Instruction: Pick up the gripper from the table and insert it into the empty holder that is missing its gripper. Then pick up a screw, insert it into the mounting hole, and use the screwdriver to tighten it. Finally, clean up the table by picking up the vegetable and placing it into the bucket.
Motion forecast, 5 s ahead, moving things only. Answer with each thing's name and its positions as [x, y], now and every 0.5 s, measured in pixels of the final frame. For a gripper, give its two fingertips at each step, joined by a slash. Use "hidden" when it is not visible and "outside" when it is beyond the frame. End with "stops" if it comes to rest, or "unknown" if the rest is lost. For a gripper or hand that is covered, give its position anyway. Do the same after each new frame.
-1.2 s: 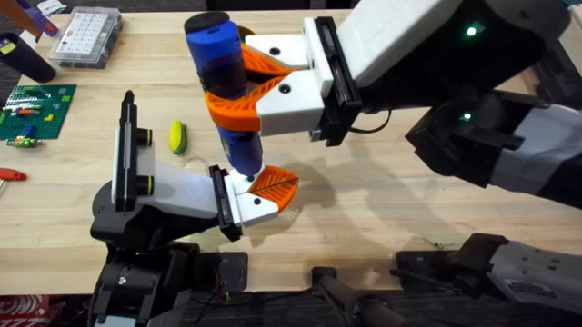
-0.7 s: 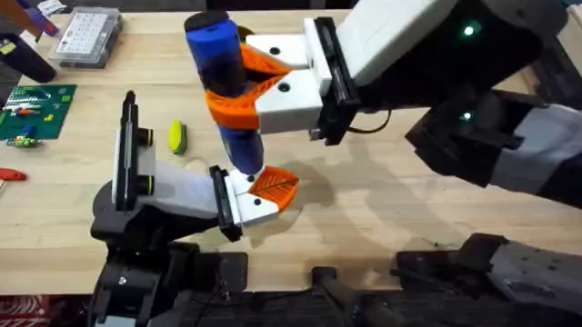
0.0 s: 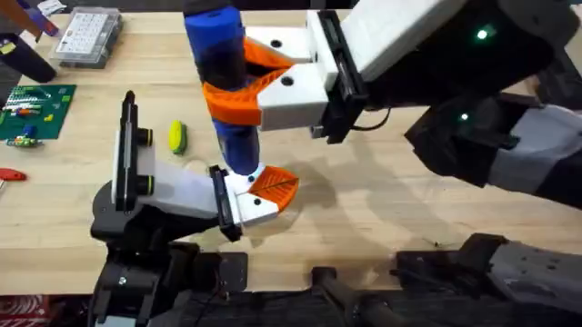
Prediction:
blue electric screwdriver: [227, 87] [214, 69] [209, 60] [205, 53] [201, 50] [198, 65] [196, 78] [200, 84] [204, 90] stops
robot's right gripper: [200, 77]/[200, 74] [192, 74]/[192, 71] outside [153, 23]/[153, 18] [145, 45]/[144, 40] [159, 68]/[158, 63] [165, 77]/[164, 73] [169, 83]/[169, 80] [175, 91]/[174, 87] stops

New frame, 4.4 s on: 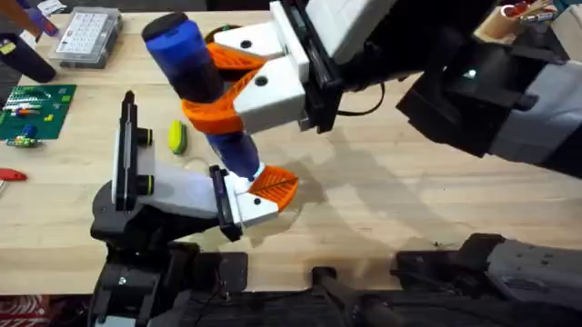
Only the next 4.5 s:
robot's right gripper: [179, 94]/[178, 91] [177, 94]/[177, 90] [175, 92]/[175, 88] [167, 79]/[166, 76] [180, 72]/[179, 68] [181, 89]/[181, 86] [179, 80]/[179, 76] [183, 86]/[182, 83] stops

